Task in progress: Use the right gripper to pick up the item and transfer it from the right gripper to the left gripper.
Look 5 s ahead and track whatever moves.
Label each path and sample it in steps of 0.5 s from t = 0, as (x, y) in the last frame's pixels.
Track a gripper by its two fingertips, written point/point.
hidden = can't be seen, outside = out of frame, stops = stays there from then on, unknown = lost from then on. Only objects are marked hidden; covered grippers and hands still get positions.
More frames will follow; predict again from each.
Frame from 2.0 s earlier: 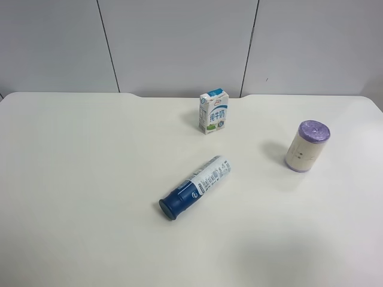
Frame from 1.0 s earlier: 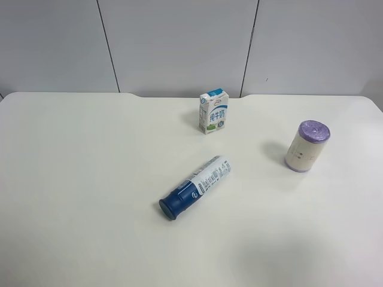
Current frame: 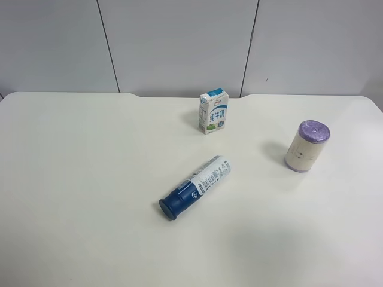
cream-wrapped roll with purple ends: (308, 146) (308, 146) (308, 146) (308, 146) (308, 146) (308, 146) (308, 146) (298, 134) (287, 120) (276, 105) (241, 106)
right gripper: outside outside (336, 109)/(382, 106) (316, 114)/(372, 112) (303, 129)/(352, 130) (295, 139)/(339, 140) (291, 147)/(332, 148) (283, 137)/(321, 136) (273, 124)/(308, 121) (263, 110)/(296, 105) (230, 111)/(260, 103)

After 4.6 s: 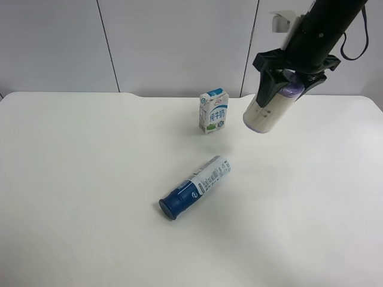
cream-wrapped roll with purple ends: (274, 102) (233, 106) (192, 115) (164, 119) (152, 116) (143, 113) (127, 111) (110, 110) (107, 111) stops
left gripper: outside outside outside outside outside outside (126, 160)/(100, 100) (131, 156)/(102, 100) (126, 157)/(97, 108) (123, 156)/(97, 110) (120, 155)/(96, 113)
right gripper: (262, 107)/(294, 102) (222, 112)/(251, 104) (181, 122)/(208, 109) (155, 126)/(180, 110) (144, 121)/(168, 105) (135, 117)/(159, 101) (116, 117)/(141, 99) (95, 123)/(123, 102) (97, 127)/(124, 102) (100, 134)/(126, 100) (104, 141)/(128, 97)

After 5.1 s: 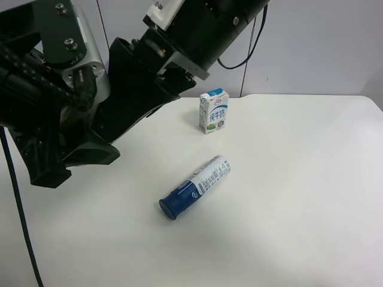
cream-wrapped roll with purple ends: (105, 112) (105, 112) (105, 112) (105, 112) (105, 112) (105, 112) (105, 112) (105, 112) (104, 109) (87, 123) (80, 135)
left gripper: (119, 155)/(96, 114) (119, 155)/(96, 114) (119, 155)/(96, 114) (119, 155)/(96, 114) (119, 155)/(96, 114) (119, 155)/(96, 114) (119, 155)/(96, 114) (120, 154)/(96, 113) (120, 147)/(94, 114) (104, 150)/(76, 133) (98, 157)/(69, 143)
right gripper: (104, 142)/(129, 97) (194, 166)/(211, 107) (285, 190)/(293, 118) outside outside outside outside outside outside outside outside

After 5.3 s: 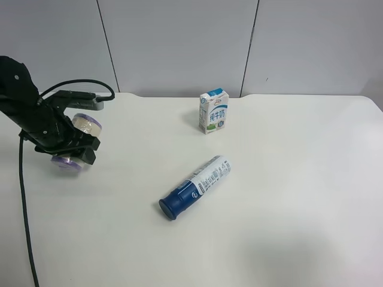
cream-wrapped roll with purple ends: (77, 143) (79, 150) (86, 154) stops
left gripper: (93, 161)/(65, 150) (96, 167)/(67, 156) (104, 166)/(60, 160) (74, 150)/(33, 143) (45, 135)/(6, 127) outside outside outside outside outside outside

